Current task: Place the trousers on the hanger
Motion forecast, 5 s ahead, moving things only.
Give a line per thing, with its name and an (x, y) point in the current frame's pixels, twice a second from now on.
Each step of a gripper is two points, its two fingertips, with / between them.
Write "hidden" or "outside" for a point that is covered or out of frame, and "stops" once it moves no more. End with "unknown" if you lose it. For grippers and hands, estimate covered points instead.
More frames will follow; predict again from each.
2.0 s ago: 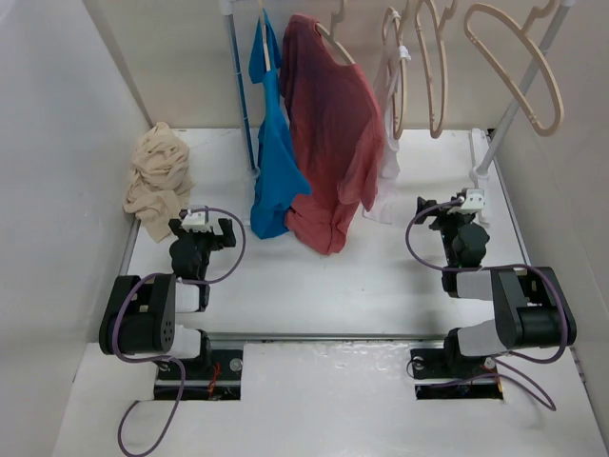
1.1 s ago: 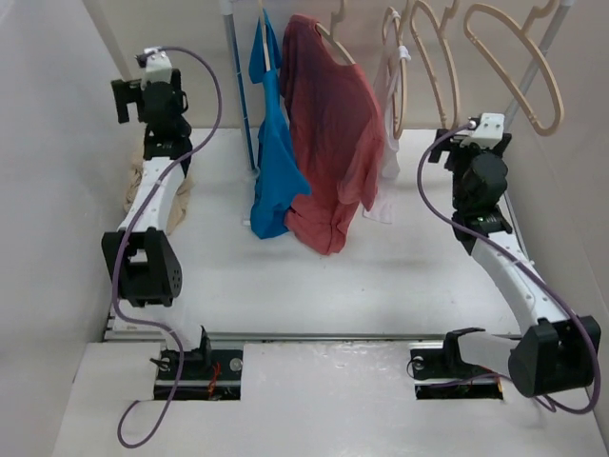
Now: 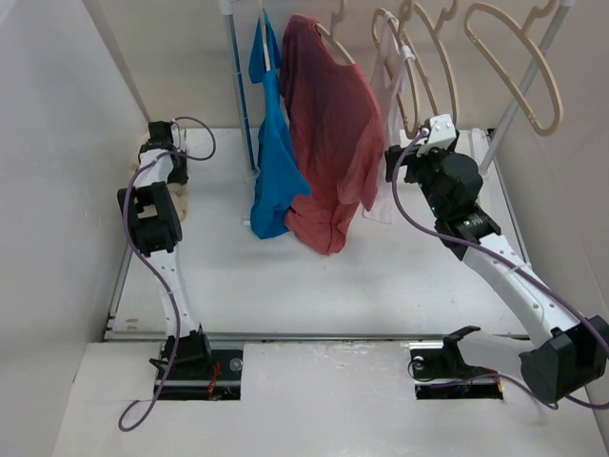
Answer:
beige trousers: (158, 180) (166, 212) (241, 276) (280, 305) (277, 303) (287, 284) (324, 234) (345, 244) (350, 259) (353, 262) (353, 253)
robot's left gripper: (177, 183)/(183, 183) (196, 181)/(198, 182) (272, 210)/(276, 246) (248, 234)/(259, 269) (222, 261)/(233, 288) (207, 257)/(209, 258) (217, 206)/(218, 207) (223, 194)/(239, 211) (263, 227)/(276, 252) (276, 275)/(277, 277) (194, 210)/(196, 211)
robot's right gripper: (387, 150)/(424, 141) (373, 158)/(408, 148) (352, 191)/(383, 180) (342, 249)/(371, 245) (337, 292)/(367, 292) (376, 265)/(376, 265) (428, 225)/(428, 225) (462, 189)/(462, 189) (424, 212)/(456, 226) (414, 258)/(434, 269) (450, 229)/(450, 229)

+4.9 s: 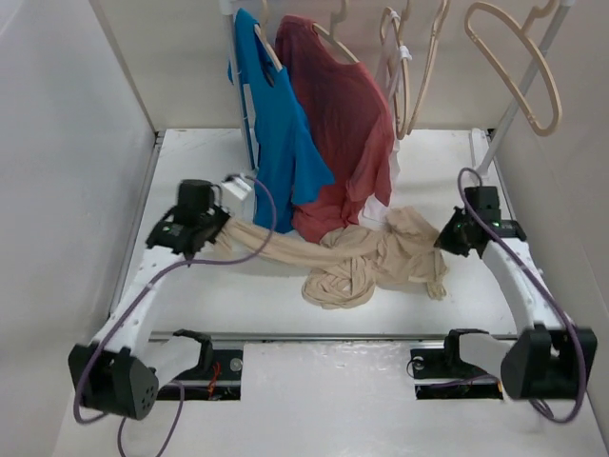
beige trousers: (352, 254) (355, 247) (357, 244) (355, 244) (346, 241) (335, 221) (328, 225) (319, 237) stops
robot's left gripper: (213, 222)/(215, 223) (178, 199)/(181, 200) (199, 186)/(226, 208) (310, 273)/(313, 306) (324, 286)/(324, 289) (177, 206)/(180, 208) (109, 213)/(112, 215) (146, 221)/(163, 228) (145, 270)/(165, 278) (128, 245)/(130, 246) (141, 251)/(160, 262)
robot's right gripper: (438, 244)/(438, 244) (468, 209)/(468, 209) (424, 211)/(451, 229) (424, 255)/(450, 275) (431, 262)/(431, 262) (473, 189)/(473, 189) (475, 203)/(475, 203) (473, 205)/(473, 205) (470, 206)/(470, 206) (477, 207)/(477, 207) (483, 196)/(483, 196)

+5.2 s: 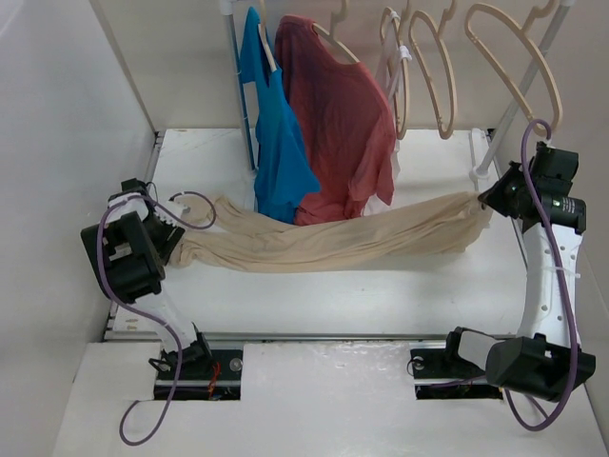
beige trousers: (322, 235) (322, 229) (321, 214) (318, 220) (311, 235) (301, 253) (300, 267) stops
robot's left gripper: (150, 255)/(166, 263) (136, 242)/(138, 243) (89, 199)/(92, 200) (99, 201)/(101, 202) (96, 216)/(98, 217) (107, 289)/(109, 290) (102, 304)/(114, 311) (91, 279)/(112, 289) (134, 272)/(151, 278) (182, 213)/(200, 224) (196, 218)/(198, 218)
robot's right gripper: (483, 197)/(483, 197) (489, 197)/(489, 197) (508, 182)/(508, 182) (497, 183)/(497, 183) (499, 213)/(499, 213) (482, 269)/(482, 269) (493, 275)/(495, 283) (510, 240)/(520, 262) (447, 246)/(463, 265) (456, 225)/(479, 246) (462, 243)/(464, 245)

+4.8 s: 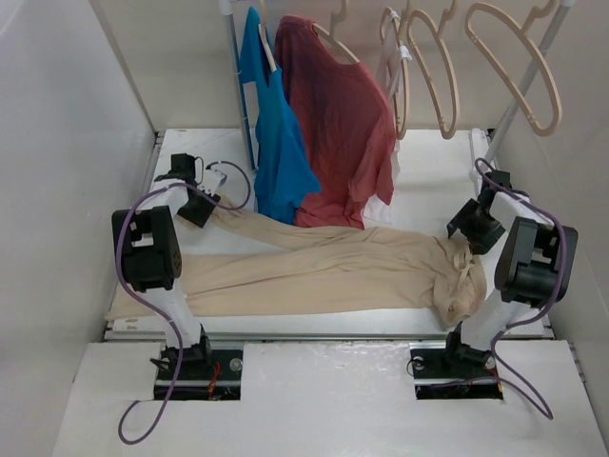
beige trousers: (303, 271) (303, 270) (301, 259) (298, 257) (294, 267) (293, 268) (293, 268) (294, 262) (295, 260) (295, 270) (295, 277)
robot's left gripper: (191, 218)/(203, 225) (172, 219)/(174, 219) (124, 179)/(126, 180) (102, 152)/(105, 153) (113, 255)/(115, 256) (121, 273)/(123, 274) (125, 274)/(127, 275) (107, 227)/(109, 228) (78, 203)/(80, 204) (82, 242)/(84, 243) (89, 299)/(92, 300)
robot's right gripper: (452, 238)/(472, 253) (469, 235)/(469, 235) (490, 202)/(490, 202) (492, 198)/(492, 198) (469, 236)/(473, 240) (482, 219)/(499, 242) (462, 232)/(480, 252) (486, 219)/(486, 219) (512, 196)/(512, 196) (496, 223)/(496, 223) (505, 254)/(505, 254)

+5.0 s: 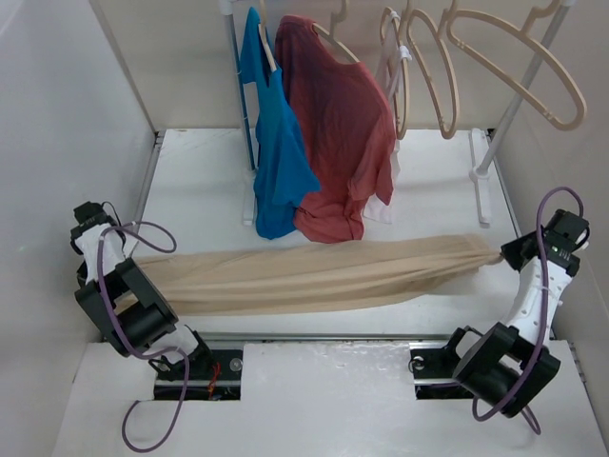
beige trousers: (295, 277) (295, 277) (296, 258) (296, 269) (295, 278) (293, 278) (293, 277) (338, 267) (353, 266) (333, 268) (308, 272)
robot's left gripper: (87, 296)/(89, 297) (96, 305)/(98, 306) (79, 177)/(82, 178) (86, 297)/(88, 298) (91, 310)/(105, 316) (95, 297)/(114, 304) (102, 296)/(121, 303) (119, 256)/(137, 262) (194, 263)/(209, 271) (200, 266)/(210, 273) (201, 268)/(203, 269)
robot's right gripper: (506, 254)/(506, 254) (495, 257)/(495, 257) (520, 197)/(520, 197) (503, 239)/(503, 239) (491, 249)/(503, 276) (457, 248)/(475, 275) (452, 251)/(460, 260) (518, 231)/(519, 233) (543, 202)/(545, 204) (413, 184)/(416, 185) (282, 218)/(285, 218)

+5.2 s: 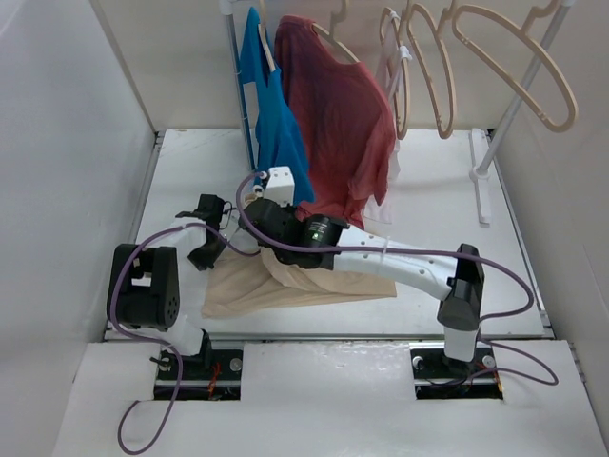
robot's left gripper: (201, 267)/(202, 268) (187, 261)/(195, 264) (162, 247)/(172, 249) (177, 222)/(195, 227) (237, 246)/(255, 262) (237, 259)/(239, 261) (220, 274)/(221, 276) (212, 282)/(218, 297) (210, 248)/(230, 279) (226, 250)/(239, 262) (229, 241)/(231, 242)
robot's right gripper: (264, 222)/(267, 222) (240, 240)/(243, 239) (229, 263)/(242, 255) (232, 303)/(251, 274) (342, 270)/(371, 269) (369, 245)/(398, 253) (374, 241)/(374, 241) (384, 232)/(393, 239) (389, 232)/(412, 247) (386, 271)/(402, 283) (396, 287)/(397, 287)

